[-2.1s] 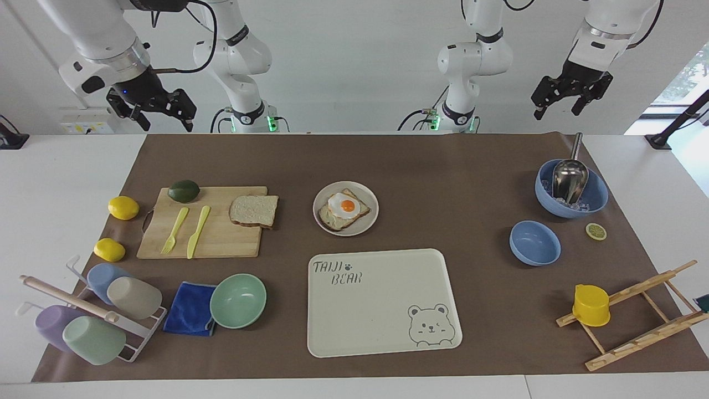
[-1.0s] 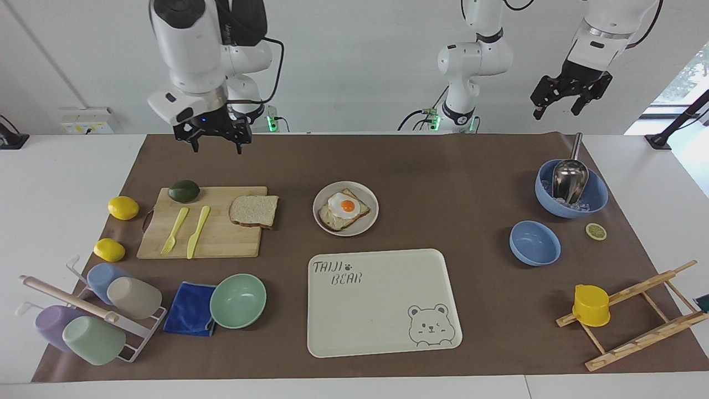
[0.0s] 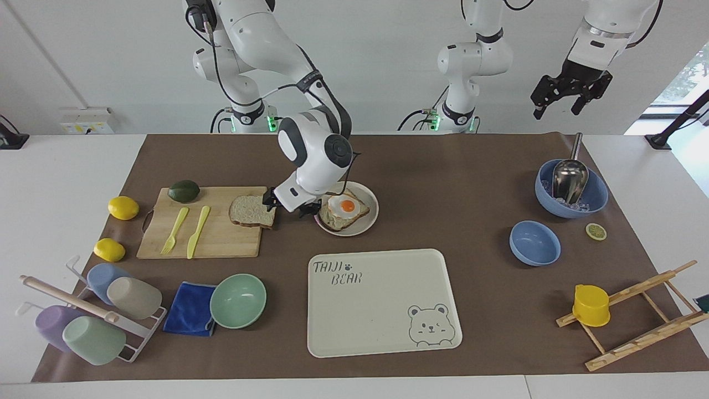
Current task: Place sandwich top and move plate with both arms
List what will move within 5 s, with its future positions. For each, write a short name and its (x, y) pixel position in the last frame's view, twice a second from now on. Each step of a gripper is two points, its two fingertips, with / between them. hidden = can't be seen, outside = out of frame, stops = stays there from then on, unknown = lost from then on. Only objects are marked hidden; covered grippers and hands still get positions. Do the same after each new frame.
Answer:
plain bread slice: (254, 211) (254, 211) (254, 211) (253, 211) (275, 204) (338, 191) (337, 199) (338, 206) stops
robot's left gripper: (540, 115)/(575, 110) (540, 115)/(575, 110) (541, 115)/(576, 110) (540, 115)/(575, 110) (541, 115)/(576, 110) (543, 114)/(578, 109) (549, 114)/(583, 108) (550, 113)/(584, 108) (552, 113)/(585, 107) (545, 115)/(578, 109) (479, 143)/(509, 140)
robot's right gripper: (268, 209)/(297, 216) (256, 212)/(284, 218) (256, 212)/(278, 217) (268, 213)/(271, 214) (298, 194)/(300, 194) (349, 185)/(352, 186) (350, 195)/(352, 195) (353, 205)/(355, 205) (347, 203)/(364, 205) (286, 195)/(321, 201) (202, 162)/(240, 168)

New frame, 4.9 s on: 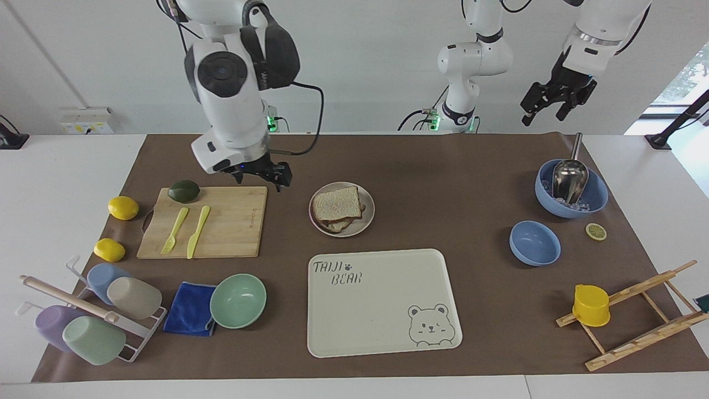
plain bread slice: (337, 206) (337, 206) (337, 206) (337, 206) (337, 206) (337, 207) (337, 213) (350, 221) (369, 235) (377, 263) (380, 290)
round white plate: (342, 209) (342, 209) (342, 209) (342, 209) (342, 209) (342, 210) (343, 214) (355, 221) (374, 233) (380, 260) (383, 286)
bread slice with fried egg: (340, 212) (340, 212) (340, 212) (340, 212) (340, 212) (340, 212) (340, 217) (353, 225) (371, 238) (379, 266) (381, 292)
robot's left gripper: (501, 133)/(532, 128) (435, 175)/(463, 173) (388, 212)/(415, 210) (371, 216)/(396, 215) (366, 211)/(387, 210) (371, 209)/(374, 209) (372, 209)/(373, 209) (384, 208)/(385, 208) (413, 227)/(414, 227) (414, 266)/(415, 266) (416, 272)/(416, 272)
robot's right gripper: (213, 170)/(251, 176) (196, 144)/(233, 148) (167, 148)/(204, 149) (149, 148)/(187, 149) stops

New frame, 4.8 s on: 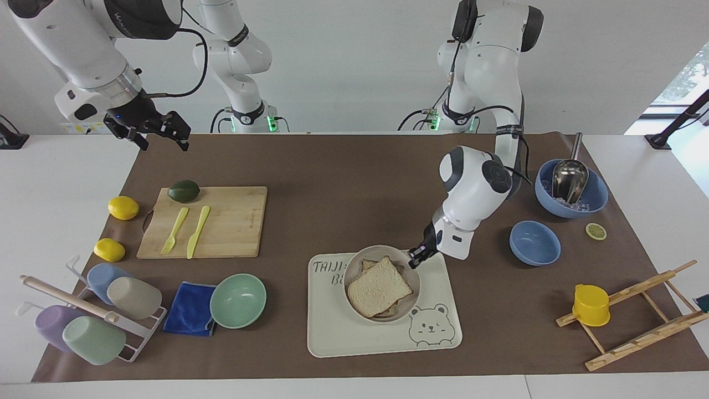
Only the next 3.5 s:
robot's left gripper: (416, 272)/(417, 271) (411, 273)/(420, 268) (442, 263)/(463, 250) (482, 235)/(505, 222) (511, 208)/(534, 194) (522, 179)/(548, 167) (523, 141)/(554, 134) (529, 151)/(562, 147)

